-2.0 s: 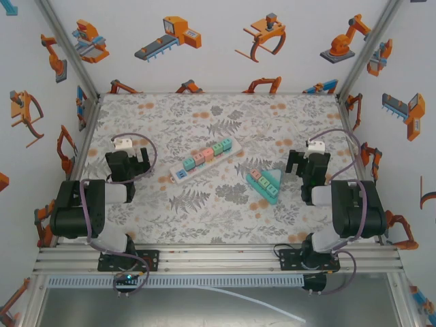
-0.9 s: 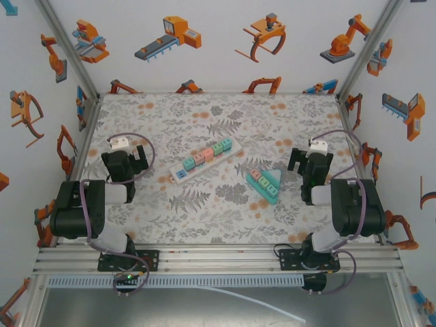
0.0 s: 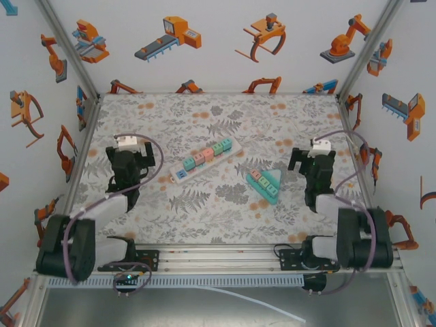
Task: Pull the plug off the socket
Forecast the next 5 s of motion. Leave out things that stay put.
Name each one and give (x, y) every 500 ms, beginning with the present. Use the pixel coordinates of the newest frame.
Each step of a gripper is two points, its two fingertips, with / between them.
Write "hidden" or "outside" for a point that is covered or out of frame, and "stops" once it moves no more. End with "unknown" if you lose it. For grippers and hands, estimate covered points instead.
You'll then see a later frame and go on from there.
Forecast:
teal triangular socket: (265, 185) (265, 185) (265, 185) (258, 184) (235, 193) stops
teal plug: (272, 191) (272, 191) (272, 191) (267, 189) (246, 196) (242, 198) (242, 198) (242, 198) (242, 199) stops
green plug: (264, 183) (264, 183) (264, 183) (257, 183) (235, 195) stops
pink plug: (255, 174) (255, 174) (255, 174) (247, 176) (223, 192) (218, 197) (218, 197) (218, 197) (218, 197) stops
robot's left gripper: (125, 152)/(147, 149) (186, 146)/(203, 159) (209, 185)/(212, 211) (207, 190)/(213, 213) (194, 177)/(209, 194) (187, 177)/(207, 182) (205, 171)/(225, 174) (218, 179)/(231, 181) (222, 190)/(231, 192) (225, 189)/(231, 191) (228, 186)/(234, 188)
robot's right gripper: (295, 155)/(316, 158) (278, 153)/(299, 152) (269, 171)/(284, 175) (264, 175)/(272, 176) (234, 186)/(240, 183) (232, 177)/(244, 168) (248, 195)/(253, 174) (243, 204)/(243, 190) (241, 203)/(241, 195) (241, 204)/(241, 199) (243, 203)/(244, 198)

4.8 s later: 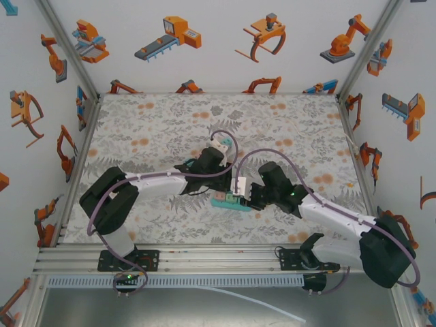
teal plug: (244, 200) (246, 201) (247, 201) (247, 200) (242, 191) (253, 170) (259, 170) (263, 175) (267, 181) stops
robot's left gripper: (227, 186)/(233, 188) (231, 186)/(237, 188) (232, 187)/(238, 189) (231, 184)/(237, 186) (222, 182)/(231, 184) (207, 175)/(220, 179) (204, 170)/(215, 184) (196, 181)/(206, 201) (190, 177)/(205, 195) (188, 174)/(207, 182) (196, 174)/(215, 176)
robot's right gripper: (242, 203)/(243, 198) (244, 203)/(245, 198) (244, 204)/(245, 199) (244, 201)/(245, 196) (239, 194)/(241, 189) (248, 172)/(251, 169) (269, 168)/(271, 170) (263, 179)/(266, 183) (268, 174)/(275, 184) (245, 178)/(257, 173) (228, 210)/(233, 194)

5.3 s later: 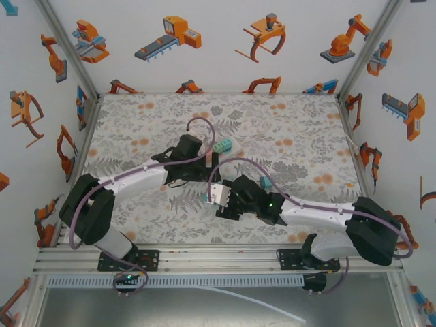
teal triangular socket: (224, 195) (224, 195) (225, 196) (226, 196) (228, 196) (229, 196) (228, 198) (223, 202) (219, 203) (220, 202) (222, 198)
pink plug: (212, 193) hidden hidden hidden (216, 194) (217, 194) (216, 197) (211, 204) (208, 207) (210, 206) (212, 203)
robot's left gripper: (202, 178)/(220, 179) (207, 188)/(218, 188) (209, 190)/(219, 191) (211, 191)/(219, 192) (211, 188)/(219, 189) (212, 187)/(220, 188) (200, 187)/(209, 188) (200, 178)/(213, 181) (203, 193)/(215, 197) (209, 196)/(219, 199) (212, 193)/(222, 196)
robot's right gripper: (223, 208)/(227, 193) (221, 206)/(224, 196) (223, 202)/(225, 197) (225, 202)/(226, 197) (225, 201)/(226, 196) (225, 200)/(227, 195) (225, 204)/(226, 199) (223, 209)/(223, 204) (219, 208)/(219, 203) (220, 206)/(220, 201) (224, 205)/(224, 200)

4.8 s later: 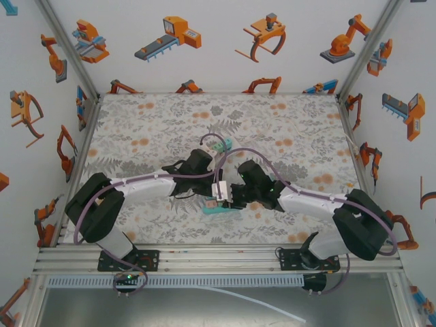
green plug: (223, 202) hidden hidden hidden (264, 182) (268, 193) (269, 194) (270, 194) hidden hidden hidden
robot's left gripper: (211, 194)/(221, 196) (212, 191)/(222, 193) (204, 187)/(216, 190) (201, 167)/(213, 177) (188, 184)/(201, 203) (185, 185)/(199, 202) (185, 185)/(200, 201) (182, 184)/(199, 196) (181, 181)/(201, 185) (193, 177)/(211, 178) (198, 182)/(214, 183)
robot's right gripper: (222, 205)/(222, 199) (224, 202)/(223, 197) (223, 193)/(224, 188) (248, 157)/(251, 156) (261, 185)/(263, 187) (267, 189)/(270, 192) (265, 191)/(269, 195) (271, 192)/(276, 198) (249, 186)/(257, 182) (228, 207)/(228, 192) (216, 209)/(213, 195)

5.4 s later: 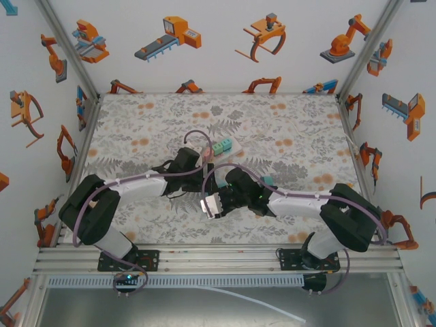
teal triangular socket: (221, 195) (221, 195) (221, 195) (222, 197) (224, 199) (225, 202) (225, 202) hidden hidden (227, 200) (229, 199)
robot's left gripper: (202, 189)/(216, 190) (210, 186)/(222, 187) (212, 188)/(223, 188) (217, 188)/(227, 188) (219, 187)/(227, 188) (218, 187)/(228, 187) (217, 187)/(228, 188) (207, 193)/(222, 195) (207, 200)/(219, 201) (214, 200)/(224, 201) (214, 200)/(224, 201)
robot's right gripper: (212, 206)/(210, 198) (212, 203)/(211, 198) (213, 203)/(213, 198) (215, 205)/(215, 199) (216, 208)/(215, 202) (218, 206)/(219, 201) (223, 207)/(223, 202) (223, 207)/(223, 202) (223, 207)/(223, 202) (225, 207)/(226, 202) (229, 206)/(230, 200)

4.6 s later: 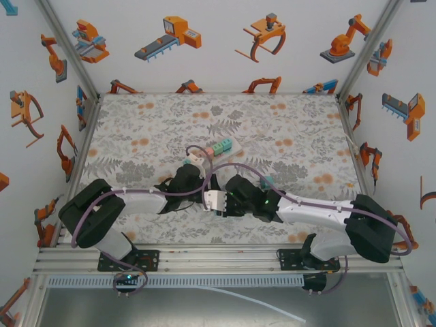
pink plug: hidden hidden hidden hidden hidden hidden (210, 187) (234, 163) (270, 181) (267, 203) (266, 203)
robot's left gripper: (214, 200)/(224, 201) (215, 200)/(224, 201) (207, 200)/(218, 200) (186, 211)/(199, 209) (195, 209)/(206, 206) (199, 206)/(207, 204) (199, 205)/(207, 201) (197, 192)/(211, 195) (218, 200)/(227, 220) (196, 180)/(215, 194) (152, 159)/(175, 159)
robot's right gripper: (226, 207)/(226, 201) (229, 206)/(230, 201) (226, 205)/(227, 200) (220, 200)/(221, 195) (214, 199)/(216, 194) (214, 201)/(215, 196) (206, 195)/(208, 190) (237, 154)/(241, 152) (268, 187)/(271, 189) (265, 204)/(267, 207) (265, 190)/(275, 197)

